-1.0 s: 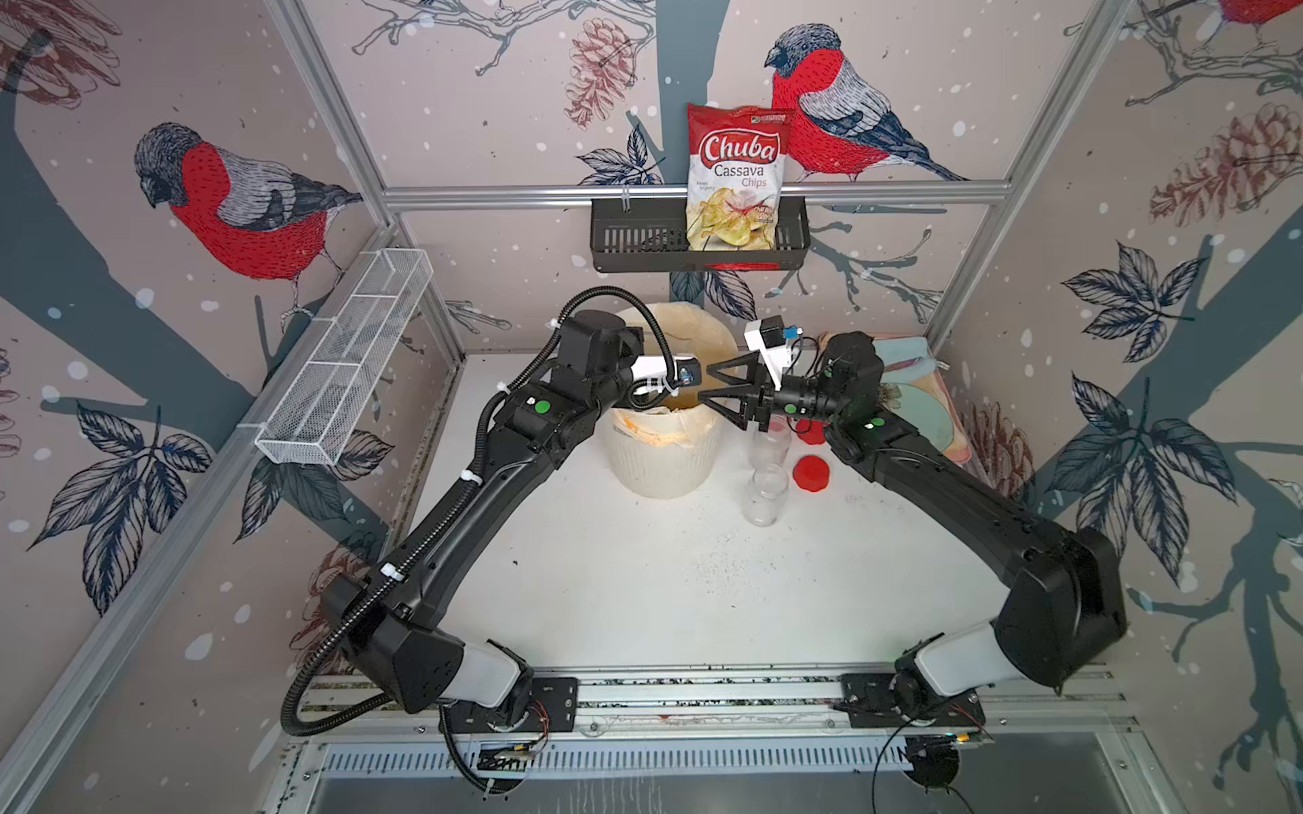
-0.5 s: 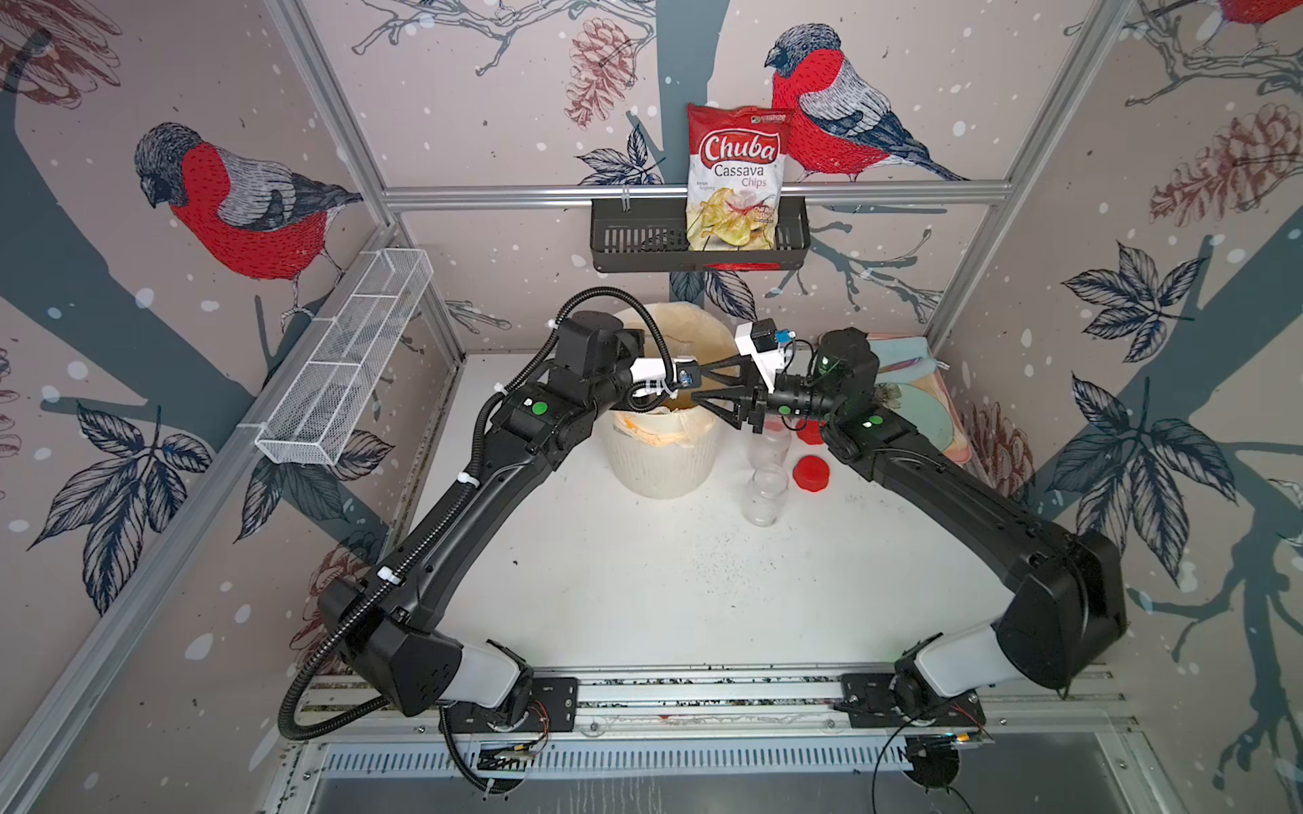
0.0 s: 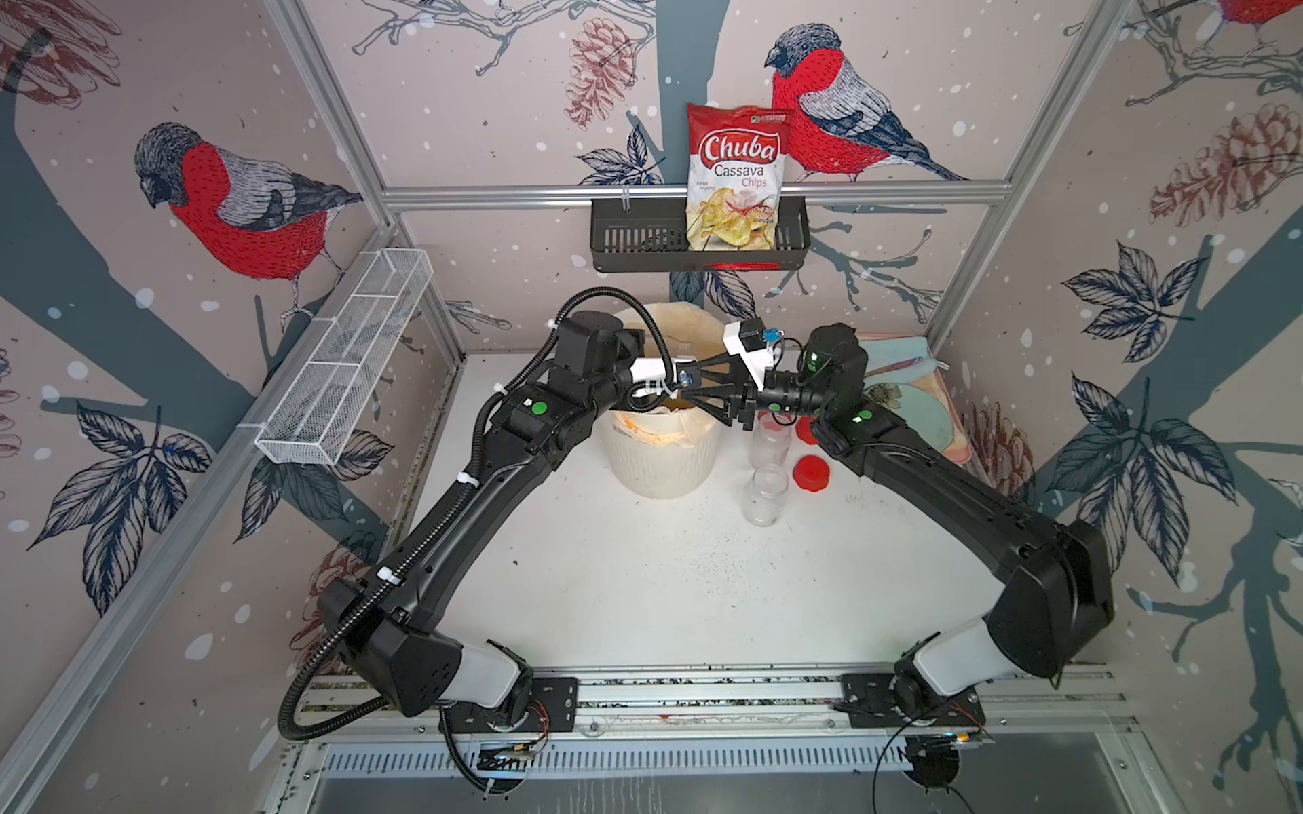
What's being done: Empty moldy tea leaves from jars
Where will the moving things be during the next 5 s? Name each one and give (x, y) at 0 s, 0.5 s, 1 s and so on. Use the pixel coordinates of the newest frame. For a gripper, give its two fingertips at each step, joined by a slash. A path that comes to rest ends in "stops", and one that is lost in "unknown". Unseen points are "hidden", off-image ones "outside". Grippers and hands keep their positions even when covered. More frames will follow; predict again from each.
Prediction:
clear empty jar: (680, 379) (680, 379) (680, 379) (680, 379) (678, 377) (682, 365) (702, 325) (723, 352) (711, 432) (703, 500) (703, 526)
robot's left gripper: (642, 332)/(646, 374) (641, 333)/(647, 376) (642, 336)/(646, 379) (642, 340)/(646, 383) (638, 337)/(643, 385) (635, 326)/(643, 385) (612, 321)/(634, 377) (561, 311)/(615, 353) (491, 349)/(563, 363) (472, 376)/(545, 378) (476, 386)/(548, 386)
robot's right gripper: (683, 393)/(689, 368) (677, 389)/(681, 370) (673, 385)/(675, 376) (671, 384)/(671, 382) (670, 385)/(670, 382) (678, 378)/(679, 375) (712, 342)/(714, 339) (754, 367)/(756, 364) (707, 455)/(709, 452) (709, 516)/(711, 513) (703, 534)/(705, 532)

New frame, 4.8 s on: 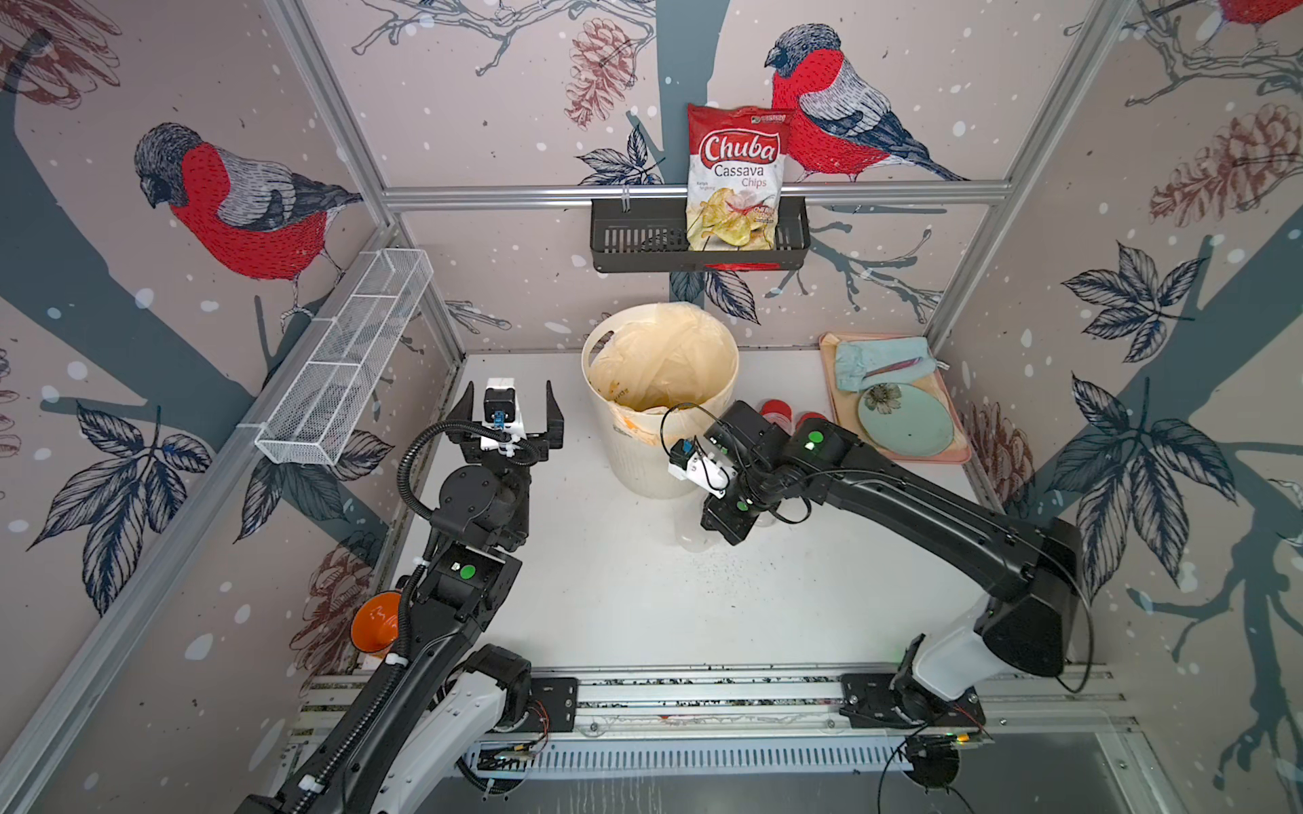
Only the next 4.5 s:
robot's left gripper: (475, 383)/(547, 383) (475, 387)/(546, 386) (476, 387)/(547, 387) (478, 387)/(549, 387) (477, 387)/(549, 387) (469, 398)/(539, 394) (469, 436)/(528, 425) (484, 461)/(538, 452) (500, 465)/(551, 460) (507, 462)/(557, 458)
robot's right gripper: (704, 527)/(706, 524) (706, 541)/(707, 538) (707, 550)/(709, 548) (700, 551)/(708, 540) (693, 534)/(714, 505) (773, 409)/(825, 389) (849, 423)/(902, 430) (860, 453)/(912, 464) stops

